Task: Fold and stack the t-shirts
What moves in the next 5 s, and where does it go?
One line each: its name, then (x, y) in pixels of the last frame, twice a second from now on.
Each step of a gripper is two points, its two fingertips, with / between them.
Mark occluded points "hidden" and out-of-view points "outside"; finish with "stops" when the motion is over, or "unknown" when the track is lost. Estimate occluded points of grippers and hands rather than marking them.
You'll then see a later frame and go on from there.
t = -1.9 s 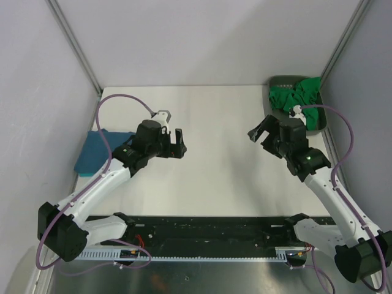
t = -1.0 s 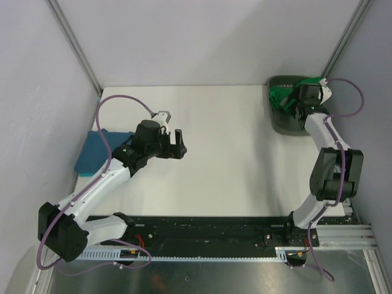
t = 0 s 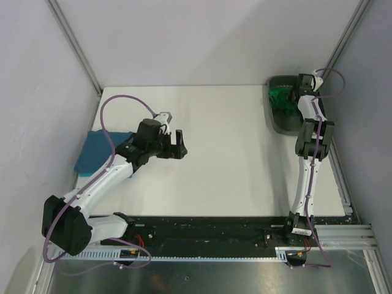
green t-shirt: (294, 102) (294, 102) (284, 74) (234, 140) (222, 155) (222, 155) (222, 155) (223, 154) (226, 153) (226, 153) (225, 150)
robot's left gripper: (167, 150)/(186, 151) (167, 149)/(186, 151) (163, 148)/(182, 148) (163, 149)/(181, 149) (169, 170)/(186, 167) (170, 172)/(186, 168) (172, 174)/(188, 170) (184, 184)/(197, 183) (185, 178)/(193, 177) (188, 175)/(194, 174) (180, 152)/(180, 152)
robot's right gripper: (292, 100)/(300, 106) (303, 92)/(303, 92) (290, 46)/(290, 46) (232, 109)/(248, 114) (238, 134)/(252, 138) (226, 155)/(237, 156) (231, 156)/(231, 156) (259, 138)/(259, 138) (266, 144)/(266, 144) (267, 146)/(267, 146) (273, 144)/(273, 144)

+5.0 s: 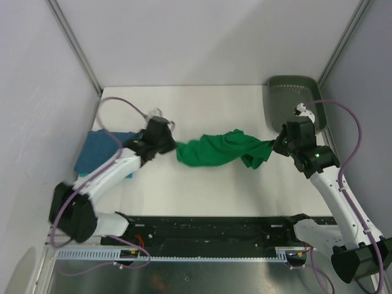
green t-shirt: (225, 149) (207, 141) (209, 140) (213, 138) (213, 48) (207, 99) (203, 137) stops
robot's left gripper: (176, 144)/(176, 144) (128, 114)/(128, 114) (117, 97)/(117, 97) (146, 82)/(146, 82) (109, 17)/(109, 17) (140, 135)/(140, 135) (142, 162)/(142, 162) (141, 162)/(141, 162) (135, 163)/(135, 163) (133, 164)/(133, 164) (132, 164)/(132, 164)
robot's right gripper: (275, 143)/(275, 143) (298, 121)/(298, 121) (306, 99)/(306, 99) (269, 87)/(269, 87) (304, 17)/(304, 17) (266, 134)/(266, 134) (244, 168)/(256, 172) (262, 157)/(267, 159) (259, 157)/(264, 160) (267, 157)/(268, 158) (267, 161)/(275, 164)

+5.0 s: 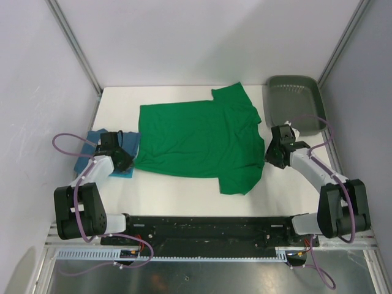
green t-shirt: (204, 138) (205, 138) (209, 139) (209, 141) (209, 142) (208, 144) (208, 144) (208, 145) (208, 145) (210, 136) (210, 133)
robot's left gripper: (132, 164)/(132, 164) (132, 165)/(132, 165) (133, 171)/(133, 171) (133, 172)/(133, 172) (133, 174)/(133, 174) (133, 173)/(133, 173) (133, 173)/(133, 173) (133, 176)/(133, 176) (135, 175)/(135, 175) (143, 148)/(143, 148) (142, 146)/(142, 146)
robot's right gripper: (267, 161)/(274, 164) (264, 162)/(265, 163) (273, 171)/(275, 172) (266, 169)/(274, 174) (257, 195)/(262, 199) (252, 196)/(258, 201) (254, 195)/(254, 195) (258, 194)/(258, 194) (260, 183)/(260, 183) (253, 153)/(253, 153) (258, 149)/(258, 149)

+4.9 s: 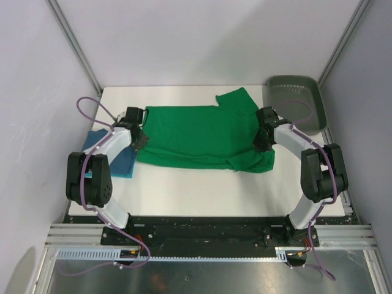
robot's left gripper: (142, 146)/(142, 146) (140, 146)/(140, 146) (142, 141)/(142, 141) (142, 140)/(142, 140) (141, 141)/(141, 141) (141, 142)/(141, 142) (141, 142)/(141, 142) (141, 141)/(141, 141) (140, 138)/(147, 133) (150, 147)/(155, 144) (150, 147)/(155, 144)
robot's right gripper: (258, 150)/(258, 150) (259, 147)/(259, 147) (256, 139)/(256, 139) (257, 137)/(257, 137) (258, 138)/(258, 138) (256, 132)/(256, 132) (253, 130)/(253, 130) (258, 134)/(258, 134) (255, 135)/(259, 136) (251, 147)/(252, 147) (250, 143)/(252, 143)

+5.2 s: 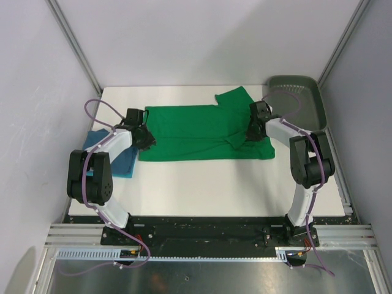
robot's left gripper: (150, 148)/(155, 145) (152, 148)/(156, 145) (152, 148)/(157, 145) (151, 156)/(156, 152) (148, 161)/(152, 157) (147, 162)/(152, 159) (146, 166)/(151, 162) (136, 171)/(141, 167) (137, 161)/(141, 156) (141, 160)/(144, 157) (142, 159)/(142, 159)
robot's right gripper: (249, 138)/(251, 139) (243, 129)/(247, 130) (239, 114)/(246, 117) (254, 138)/(260, 140) (271, 158)/(275, 161) (270, 156)/(275, 159) (271, 156)/(274, 158) (273, 157)/(273, 157) (274, 157)/(274, 157) (275, 157)/(275, 157) (277, 160)/(277, 160)

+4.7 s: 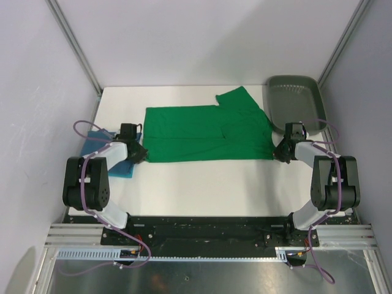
green t-shirt: (211, 129) (213, 135) (212, 147) (211, 158) (211, 164) stops
robot's left gripper: (144, 159)/(145, 158) (138, 161)/(138, 161) (131, 185)/(131, 185) (124, 192)/(131, 182) (140, 138)/(147, 135) (146, 132)/(150, 129) (143, 135)/(147, 132) stops
robot's right gripper: (275, 157)/(275, 157) (278, 163)/(278, 163) (280, 188)/(280, 188) (276, 192)/(283, 200) (262, 146)/(271, 151) (256, 135)/(263, 139) (256, 135)/(262, 139) (255, 132)/(262, 135) (250, 120)/(257, 122) (250, 120)/(254, 121) (252, 121)/(252, 121)

